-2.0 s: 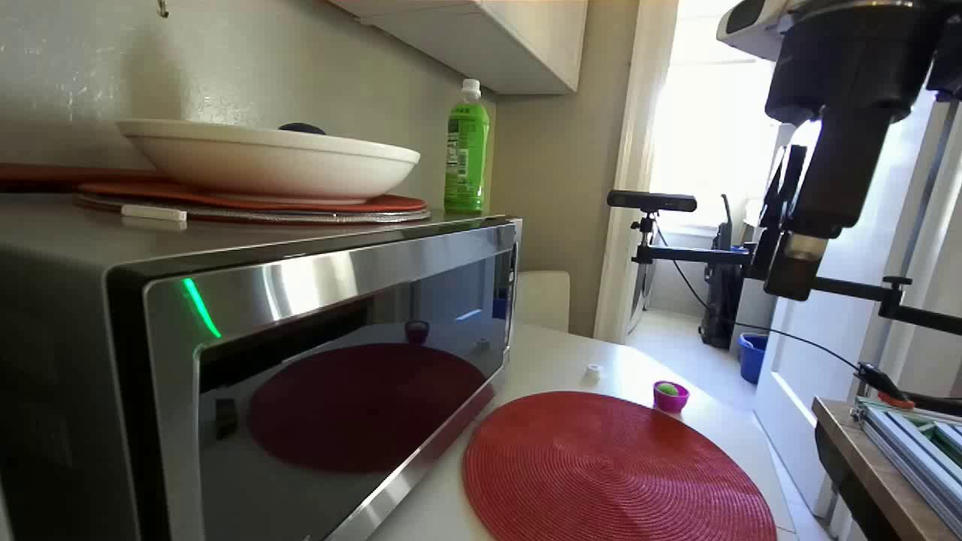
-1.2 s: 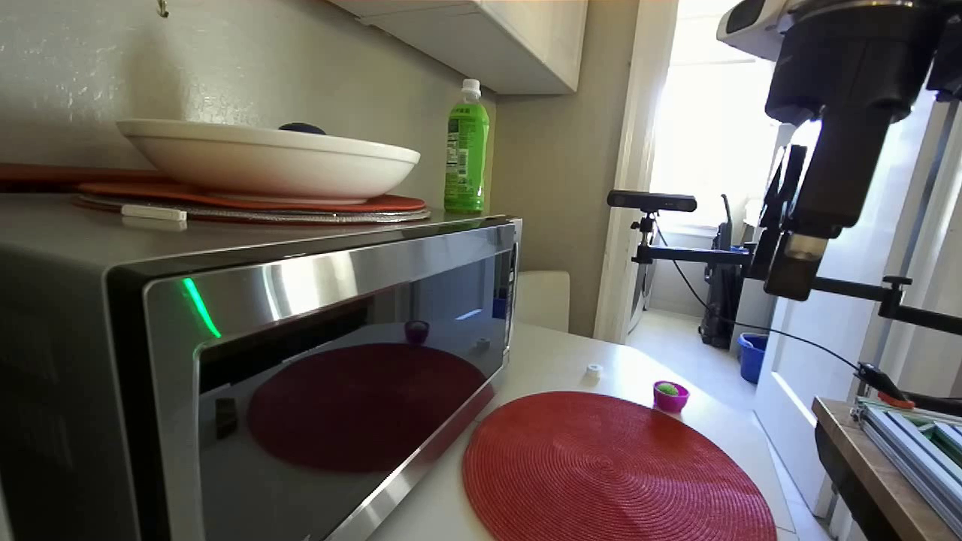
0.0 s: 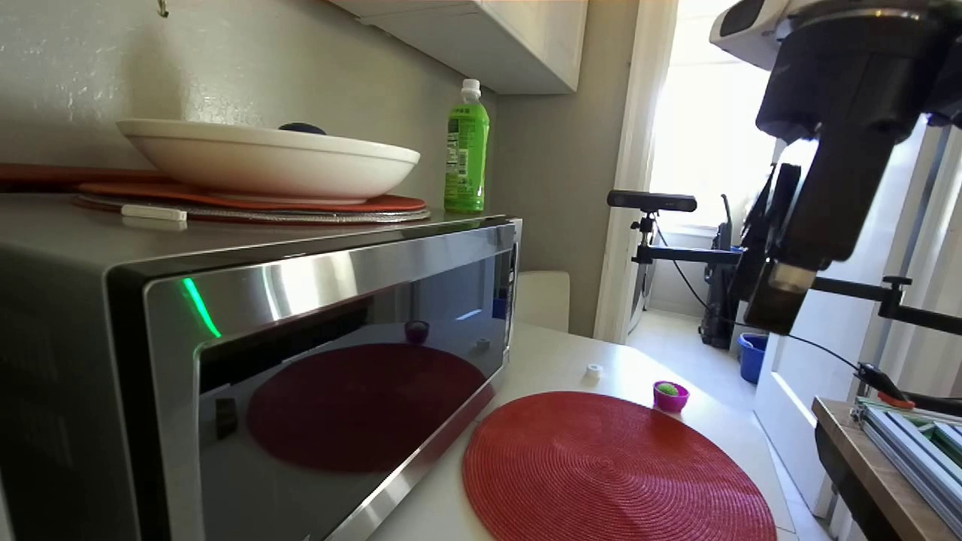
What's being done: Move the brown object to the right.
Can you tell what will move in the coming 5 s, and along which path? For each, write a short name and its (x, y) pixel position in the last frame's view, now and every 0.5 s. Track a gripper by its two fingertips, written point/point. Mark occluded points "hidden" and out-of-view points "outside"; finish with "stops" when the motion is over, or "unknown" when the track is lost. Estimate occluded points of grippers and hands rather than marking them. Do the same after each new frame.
gripper: (738, 300)/(760, 329) (739, 432)/(783, 518) (730, 489)/outside (736, 495)/outside (760, 499)/outside (726, 494)/outside (697, 517)/outside (683, 535)/outside outside outside outside

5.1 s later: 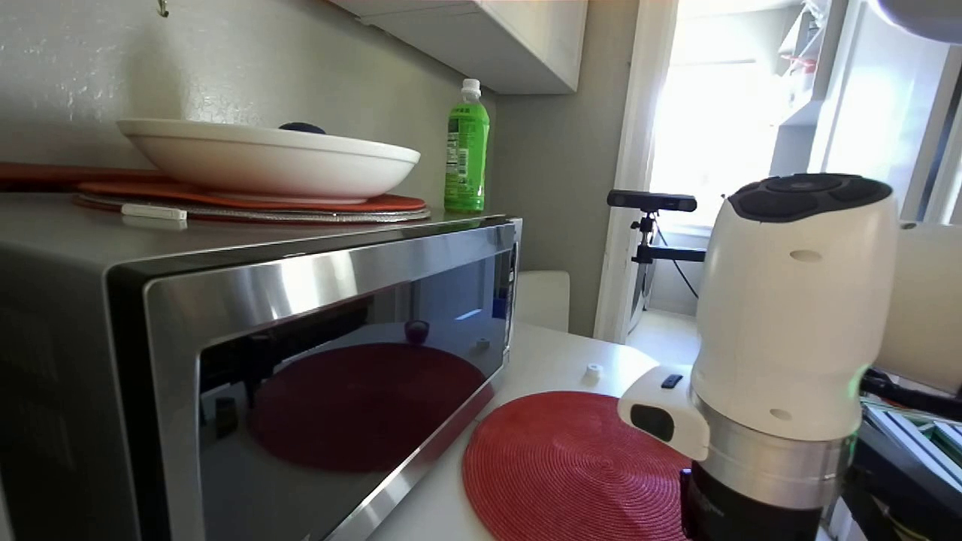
brown wooden block: hidden hidden hidden hidden (712, 419) (700, 387) (688, 354) (677, 329) (671, 338) (664, 347) (657, 354)
gripper: outside outside outside (755, 526)/outside (705, 413)/(722, 429) (709, 370)/(724, 382) (689, 323)/(702, 330) (671, 331)/(683, 338) (682, 353)/(694, 361) (676, 354)/(686, 362) (651, 350)/(658, 358)

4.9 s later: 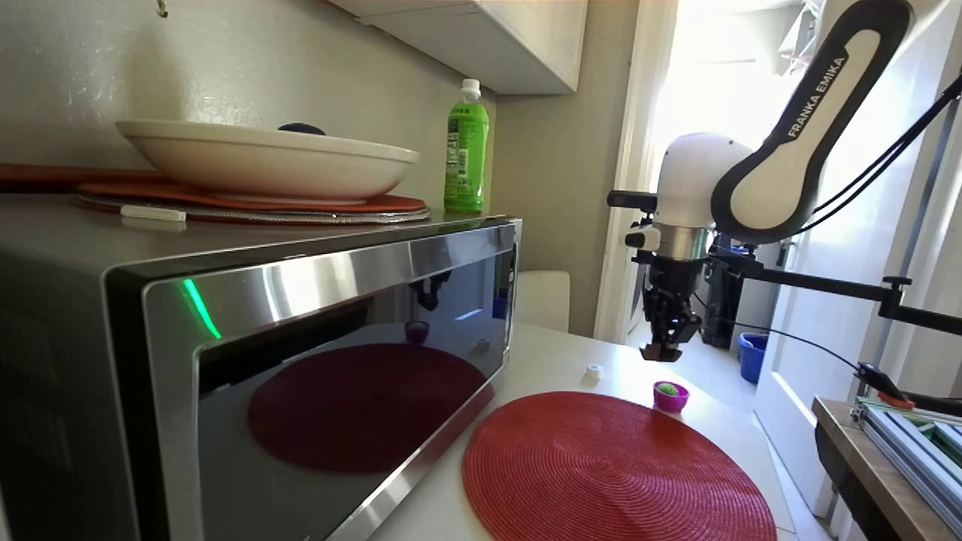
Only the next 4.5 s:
brown wooden block: (660, 353) (650, 358) (639, 363) (630, 368) (626, 376) (622, 383) stops
gripper: (658, 350)/(666, 358) (645, 357)/(650, 365) (638, 364)/(643, 372) (632, 368)/(635, 376) (629, 376)/(633, 384) (623, 376)/(629, 389) (607, 345)/(625, 369) (624, 313)/(649, 331) (648, 255)/(665, 271) (653, 258)/(669, 274)

